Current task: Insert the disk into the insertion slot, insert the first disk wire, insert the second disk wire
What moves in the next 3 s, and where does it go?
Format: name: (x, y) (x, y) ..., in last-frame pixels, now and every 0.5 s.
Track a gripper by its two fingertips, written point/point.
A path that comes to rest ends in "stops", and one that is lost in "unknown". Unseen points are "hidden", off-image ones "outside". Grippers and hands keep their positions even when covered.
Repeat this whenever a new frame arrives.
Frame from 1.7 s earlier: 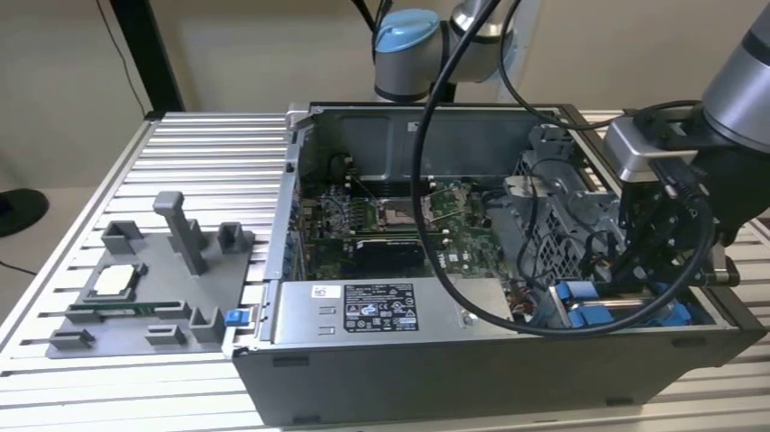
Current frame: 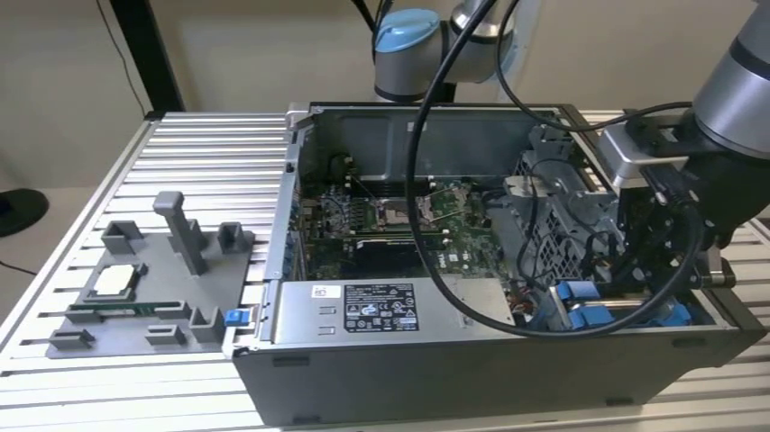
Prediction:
gripper: (625, 276)/(625, 276) (623, 277)/(623, 277) (623, 278)/(623, 278) (610, 238)/(651, 310) (617, 228)/(659, 301) (624, 217)/(670, 290) (632, 205)/(681, 278)

